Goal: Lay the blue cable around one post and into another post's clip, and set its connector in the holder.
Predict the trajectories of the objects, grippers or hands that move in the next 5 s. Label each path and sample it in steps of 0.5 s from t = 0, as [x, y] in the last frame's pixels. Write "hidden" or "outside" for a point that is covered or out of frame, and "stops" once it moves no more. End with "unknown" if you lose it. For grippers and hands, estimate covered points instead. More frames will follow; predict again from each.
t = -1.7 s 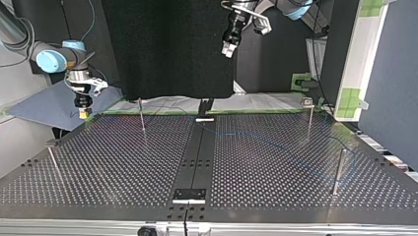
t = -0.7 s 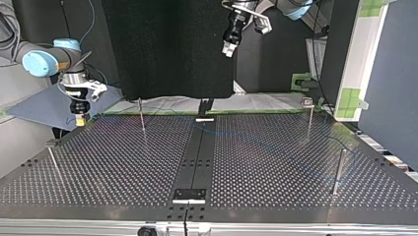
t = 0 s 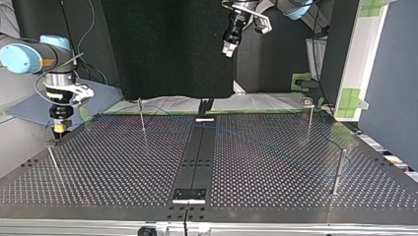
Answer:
robot's right gripper: [63, 126] [53, 125] [49, 127] [49, 127] [48, 128] [47, 135] [52, 137] stops

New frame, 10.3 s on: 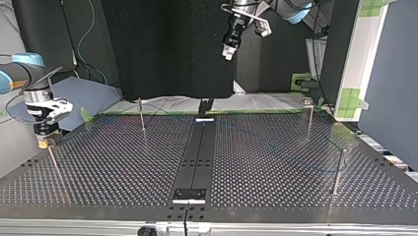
robot's left gripper: [226, 56] [227, 56] [227, 57] [228, 57] [228, 57] [228, 57] [229, 57] [235, 61] [245, 64] [253, 64] [255, 64]
robot's right gripper: [50, 141] [46, 140] [39, 138] [37, 131] [42, 123] [67, 114] [86, 112] [103, 111] [124, 108] [147, 102] [172, 97]

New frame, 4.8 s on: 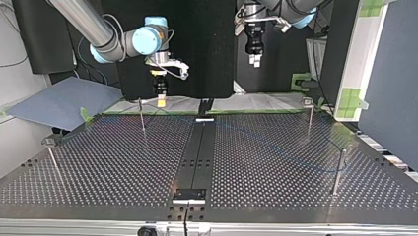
robot's left gripper: [254, 64] [257, 64] [259, 66] [263, 65] [265, 64] [261, 65] stops
robot's right gripper: [162, 100] [183, 92] [199, 79] [212, 66] [198, 63] [197, 68] [201, 68] stops

